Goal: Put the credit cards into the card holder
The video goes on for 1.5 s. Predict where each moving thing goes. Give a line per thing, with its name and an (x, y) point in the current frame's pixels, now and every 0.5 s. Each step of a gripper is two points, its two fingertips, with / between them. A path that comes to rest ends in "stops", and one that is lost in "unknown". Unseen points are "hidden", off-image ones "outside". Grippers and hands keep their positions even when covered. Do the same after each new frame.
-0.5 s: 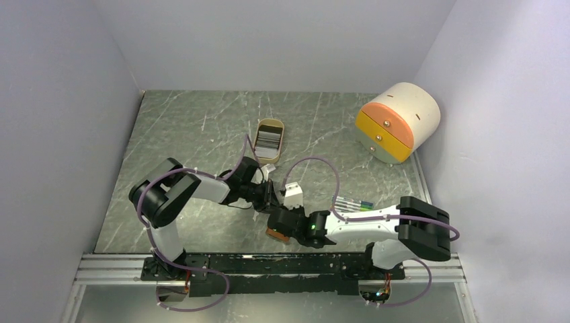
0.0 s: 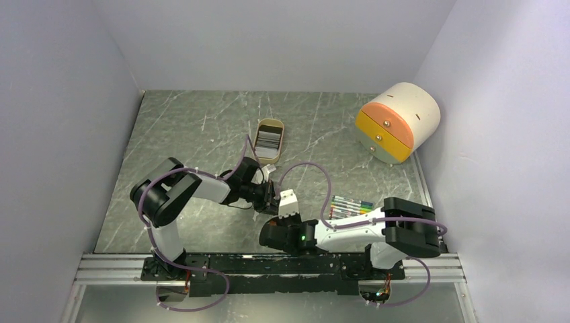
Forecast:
robot's left gripper: (284, 215)/(284, 215) (280, 195)/(283, 195) (240, 162)/(262, 161) (217, 184)/(239, 183)
robot's right gripper: (285, 224)/(287, 223) (281, 210)/(292, 207) (281, 194)/(308, 192) (296, 191)/(321, 194)

